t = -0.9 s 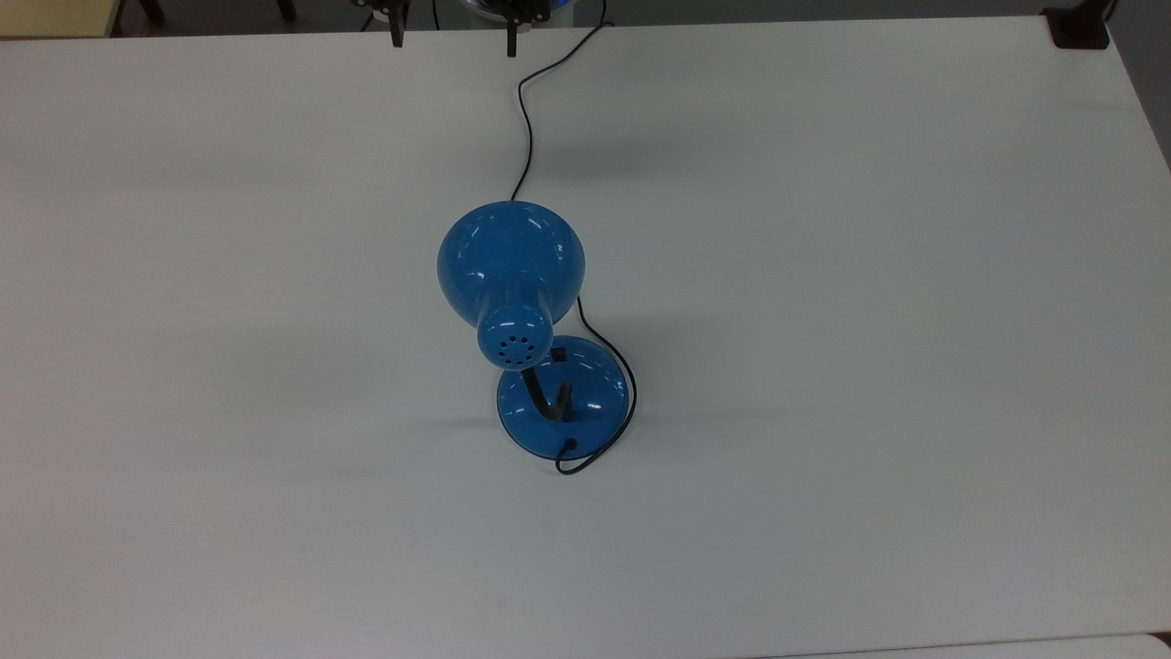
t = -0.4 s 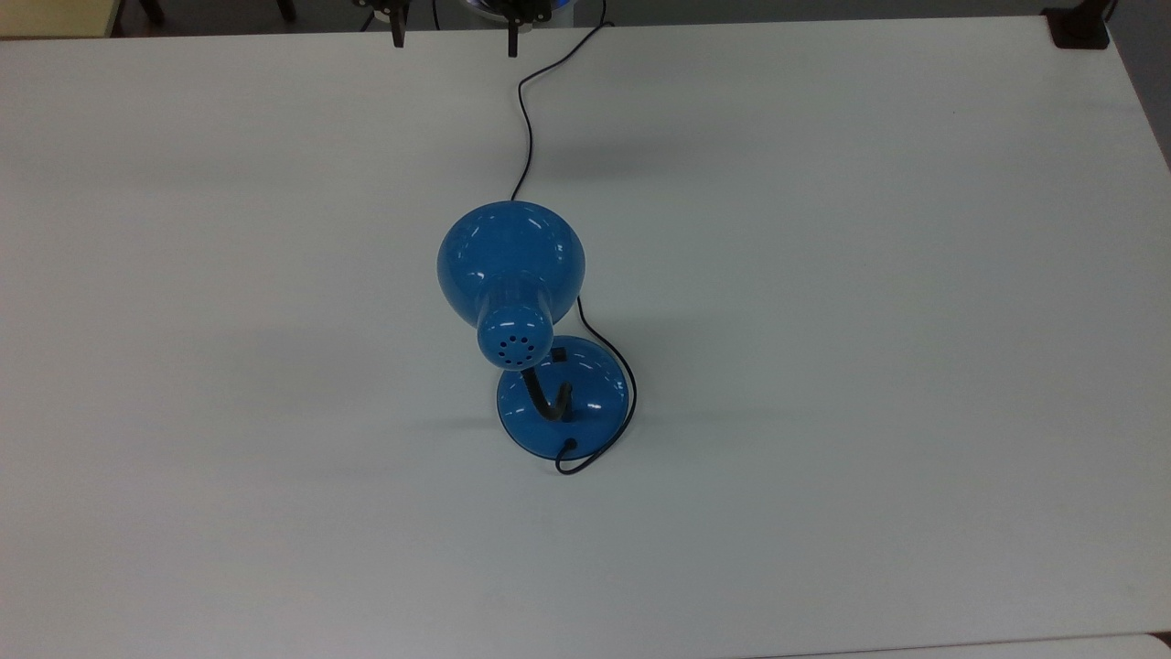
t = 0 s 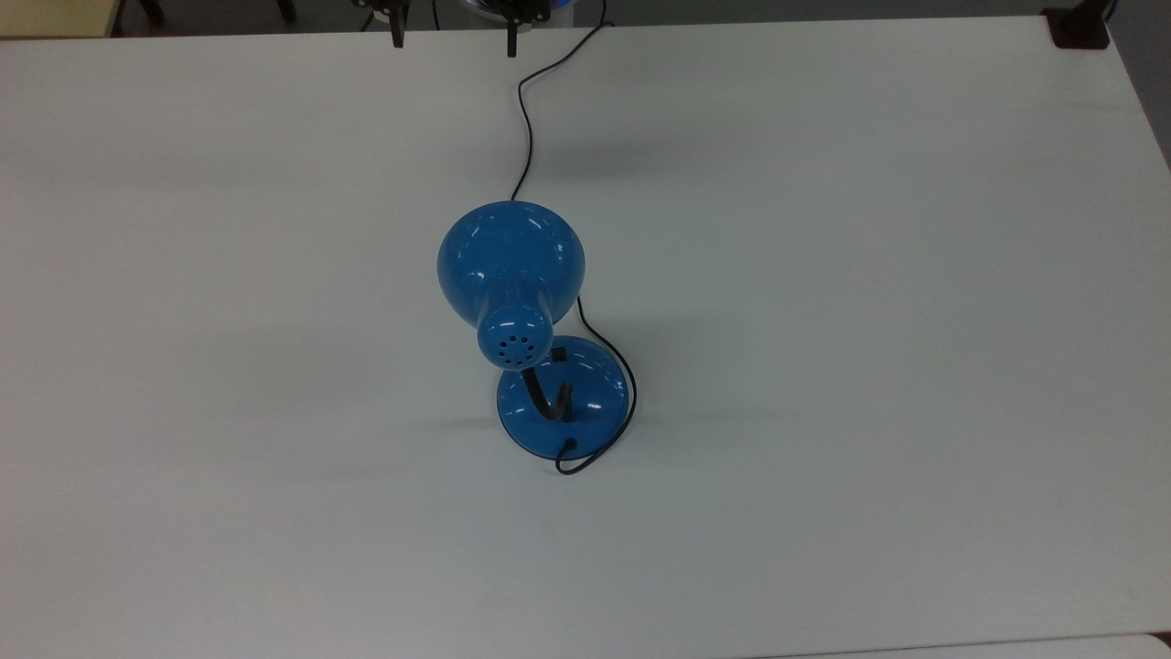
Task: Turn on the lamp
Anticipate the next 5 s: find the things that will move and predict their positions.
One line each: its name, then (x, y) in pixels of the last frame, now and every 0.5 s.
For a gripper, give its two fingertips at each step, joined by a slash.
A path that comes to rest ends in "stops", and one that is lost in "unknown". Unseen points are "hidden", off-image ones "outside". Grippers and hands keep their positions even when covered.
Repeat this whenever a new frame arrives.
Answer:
gripper: (409, 49)/(507, 56) (429, 61)/(478, 63) (453, 63)/(453, 63) (456, 67)/(457, 67) (464, 80)/(465, 80) (474, 109)/(475, 109) (492, 124)/(493, 124) (503, 162)/(504, 162) (517, 249)/(518, 249) (547, 302)/(548, 302) (565, 346)/(566, 346)

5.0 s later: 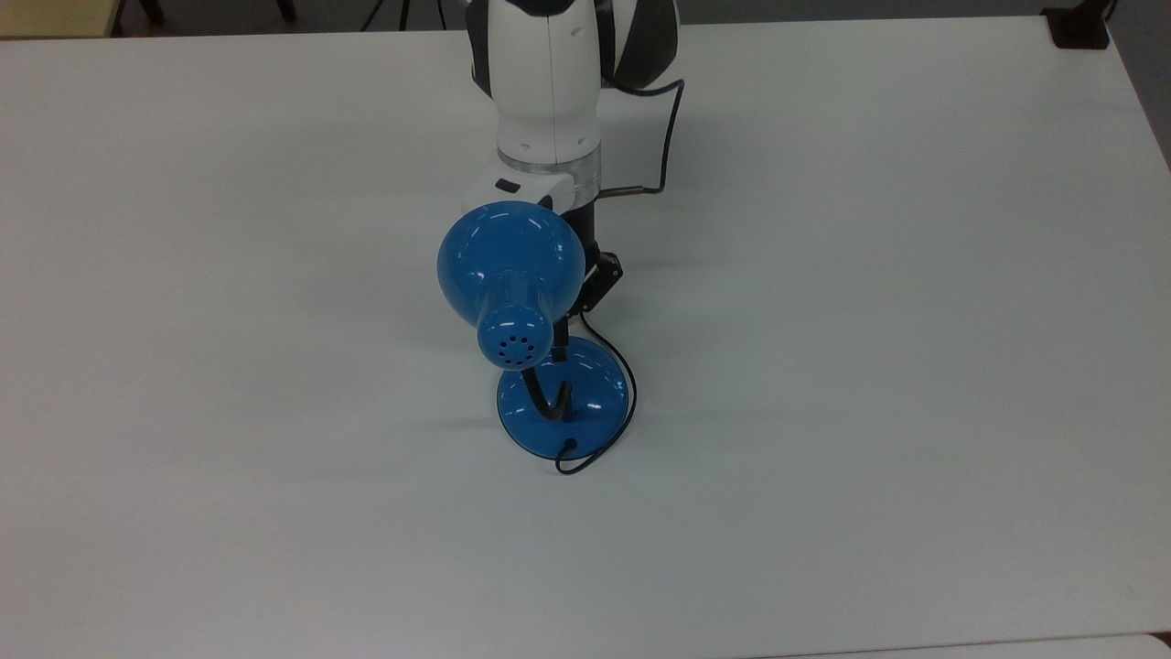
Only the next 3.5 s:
gripper: (564, 344)/(565, 344) (567, 356)/(568, 356) (568, 362)/(568, 362) (567, 365)/(568, 365) (561, 357)/(564, 357) (545, 289)/(551, 289) (512, 200)/(528, 199) (461, 94)/(535, 93)

